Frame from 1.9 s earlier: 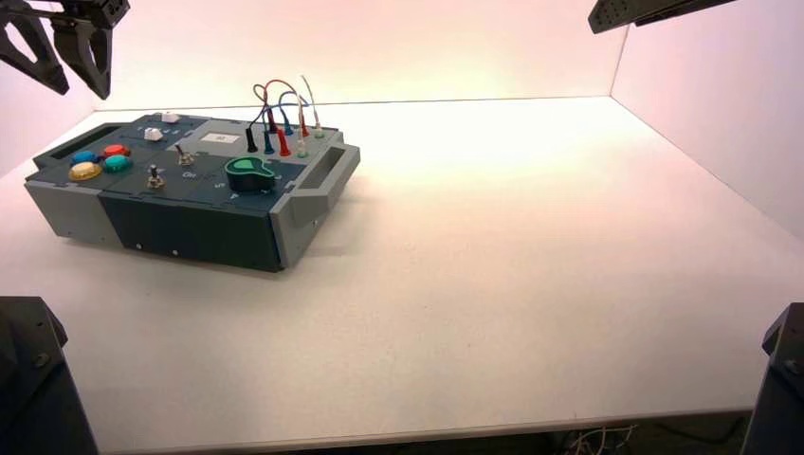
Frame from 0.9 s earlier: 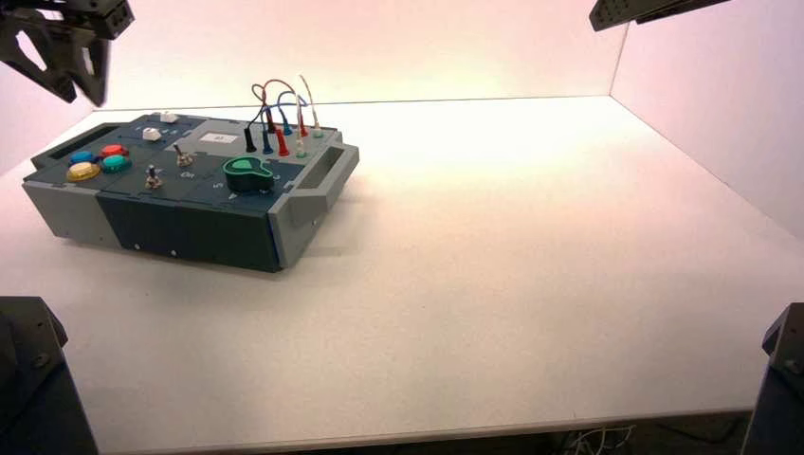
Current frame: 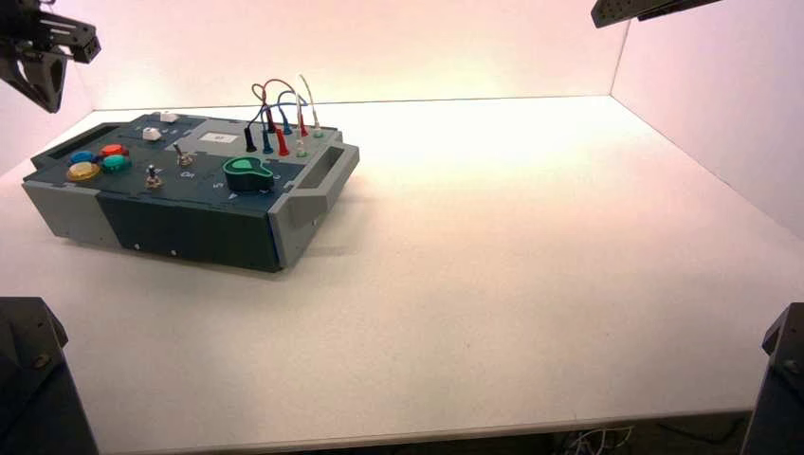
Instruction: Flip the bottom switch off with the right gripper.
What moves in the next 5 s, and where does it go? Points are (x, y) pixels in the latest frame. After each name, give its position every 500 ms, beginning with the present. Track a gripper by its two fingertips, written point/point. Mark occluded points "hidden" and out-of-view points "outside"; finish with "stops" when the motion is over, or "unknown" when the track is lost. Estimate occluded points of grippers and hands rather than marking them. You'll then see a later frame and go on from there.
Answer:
grey and blue control box: (193, 189) (193, 189) (193, 189) (206, 189) (281, 208) (345, 223) (363, 225) stops
metal toggle switch: (155, 178) (155, 178) (155, 178) (166, 178) (234, 196) (289, 207) (303, 206) stops
robot's left gripper: (38, 101)/(38, 101) (57, 123)/(57, 123) (72, 140)/(72, 140) (100, 146)/(100, 146) (157, 162)/(157, 162) (225, 175)/(225, 175) (252, 163)/(252, 163) (215, 117)/(215, 117) (178, 39)/(178, 39) (164, 103)/(164, 103) (166, 112)/(177, 116)
robot's right gripper: (609, 6)/(692, 3) (609, 7)/(692, 4) (607, 4)/(691, 2) outside outside outside (609, 1)/(693, 0) (610, 3)/(693, 2) (586, 103)/(668, 87) (583, 113)/(664, 100) (548, 87)/(635, 82)

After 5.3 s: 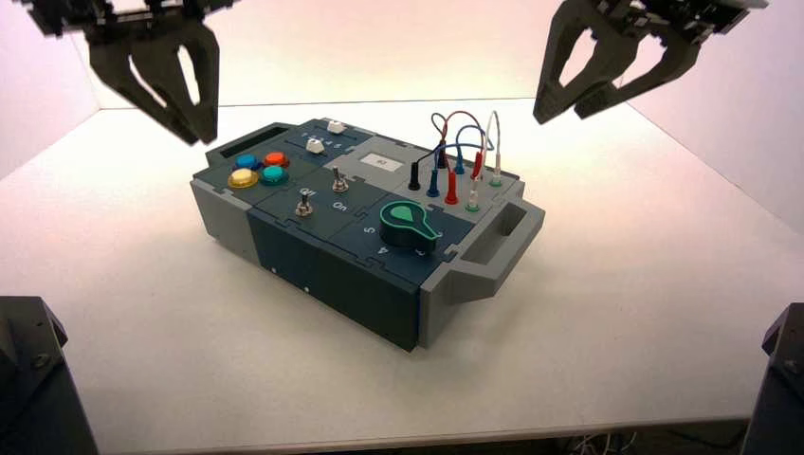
robot's left gripper: (170, 133)/(212, 136) (211, 159)/(242, 163) (174, 157)/(196, 165) (160, 119)/(173, 123) (174, 115)/(183, 119) (206, 135)/(217, 140) (203, 129)/(213, 133) (208, 135)/(219, 139) (211, 146)/(220, 149) stops
robot's right gripper: (530, 110)/(619, 105) (526, 117)/(609, 116) (473, 127)/(516, 126) (407, 157)/(408, 157) (348, 180)/(348, 180) (319, 191)/(320, 191) (306, 196)/(306, 196) (307, 199)/(308, 199) (303, 210)/(303, 210) (298, 212)/(299, 211) (297, 214)/(298, 214)

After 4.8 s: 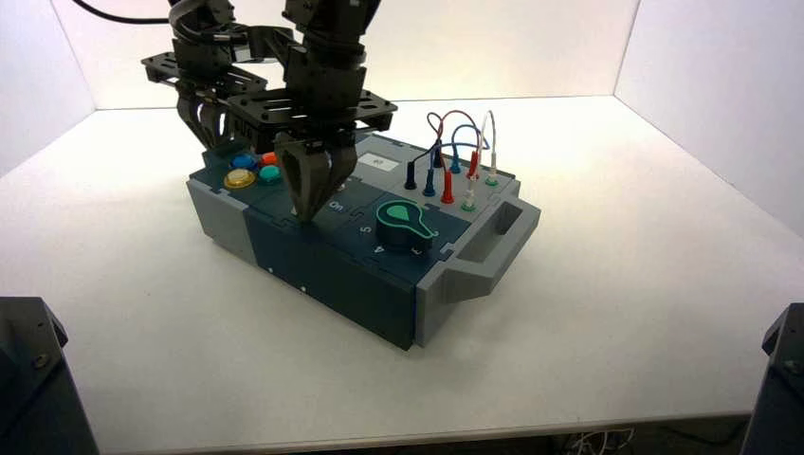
robot's left gripper: (211, 146)/(221, 149) (210, 144)/(220, 147) (211, 143)/(221, 147) (210, 143)/(220, 147) (210, 144)/(220, 147) (210, 142)/(220, 146) (198, 140)/(222, 149) (159, 100)/(218, 117) (188, 83)/(249, 104) (147, 69)/(216, 93) (147, 66)/(216, 90)
robot's right gripper: (300, 218)/(301, 218) (296, 212)/(297, 212) (298, 210)/(299, 210) (300, 206)/(301, 206) (305, 164)/(306, 164) (306, 105)/(306, 105) (327, 90)/(426, 72) (490, 27)/(579, 28) (611, 79)/(708, 64) (607, 91)/(705, 75) (608, 112)/(705, 95)

